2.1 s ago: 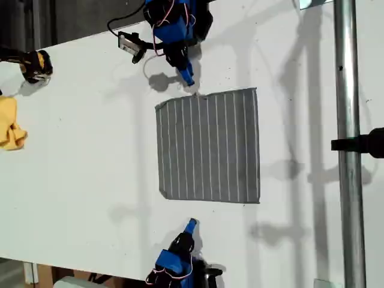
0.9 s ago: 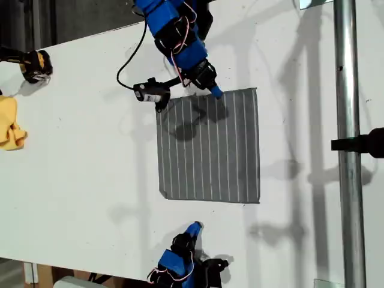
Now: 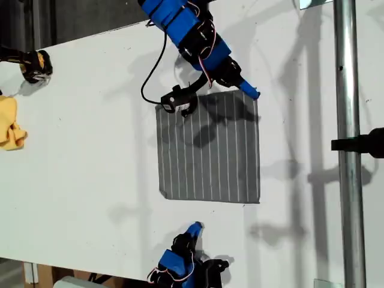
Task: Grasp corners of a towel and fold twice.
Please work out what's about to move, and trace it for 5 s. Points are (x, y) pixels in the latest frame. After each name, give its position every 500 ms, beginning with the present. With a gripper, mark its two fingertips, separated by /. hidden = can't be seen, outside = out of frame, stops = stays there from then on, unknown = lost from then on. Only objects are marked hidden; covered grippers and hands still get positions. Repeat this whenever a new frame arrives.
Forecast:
robot's left gripper: (200, 223)/(200, 223) (200, 224)/(200, 223) (201, 224)/(201, 223) (201, 224)/(201, 224) (201, 224)/(201, 224) (202, 227)/(202, 226) (215, 202)/(215, 202) (236, 189)/(244, 182) (240, 196)/(257, 184) (242, 196)/(259, 184) (246, 192)/(259, 182)
robot's right gripper: (237, 87)/(221, 74) (240, 87)/(223, 74) (243, 90)/(226, 76) (243, 91)/(230, 80) (241, 93)/(240, 92) stops

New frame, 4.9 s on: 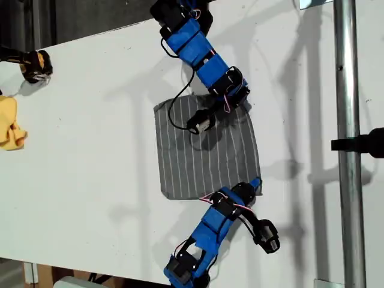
gray striped towel: (207, 147) (204, 146) (202, 148) (213, 148) (203, 148) (190, 147) (177, 146) (183, 147) stops
robot's left gripper: (246, 192)/(260, 181) (245, 194)/(248, 191) (241, 199)/(242, 199) (250, 203)/(251, 203) (221, 195)/(221, 194) (184, 186)/(184, 186) (164, 185)/(164, 184) (180, 187)/(180, 187) (186, 192)/(187, 191) (178, 200)/(185, 191) (170, 220)/(175, 209)
robot's right gripper: (241, 96)/(241, 95) (241, 96)/(241, 96) (245, 97)/(245, 97) (260, 94)/(260, 94) (228, 102)/(228, 101) (188, 104)/(188, 104) (162, 102)/(162, 102) (182, 100)/(182, 99) (192, 99)/(192, 98) (180, 88)/(176, 75) (174, 75)/(174, 61)

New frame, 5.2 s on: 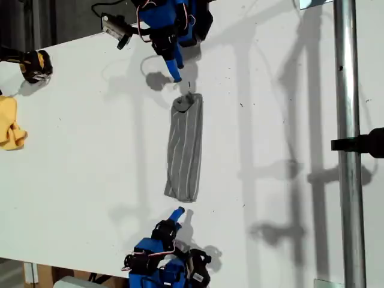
gray striped towel: (185, 149) (185, 149) (185, 149) (185, 149) (185, 149) (185, 149) (185, 149) (184, 149) (184, 130) (184, 128) (184, 132)
robot's left gripper: (179, 222)/(182, 211) (192, 220)/(192, 214) (196, 218)/(197, 213) (197, 219)/(198, 214) (200, 222)/(200, 216) stops
robot's right gripper: (180, 72)/(183, 61) (198, 71)/(203, 55) (192, 85)/(195, 66) (187, 106)/(190, 88) (189, 97)/(190, 78) (188, 88)/(190, 69) (193, 98)/(194, 78) (189, 107)/(190, 101) (184, 90)/(184, 89) (185, 76)/(185, 76) (178, 120)/(178, 120)

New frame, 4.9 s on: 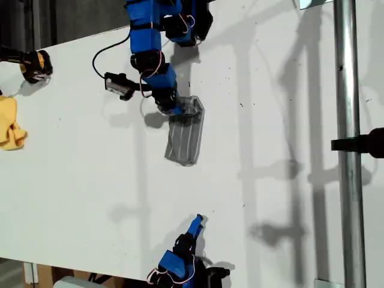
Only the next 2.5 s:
gray striped towel: (184, 131) (183, 138) (182, 141) stops
robot's right gripper: (178, 115)/(178, 115) (176, 147)/(176, 146) (184, 156)/(184, 146) (166, 134)/(166, 124) (177, 92)/(177, 91) (188, 78)/(189, 76)

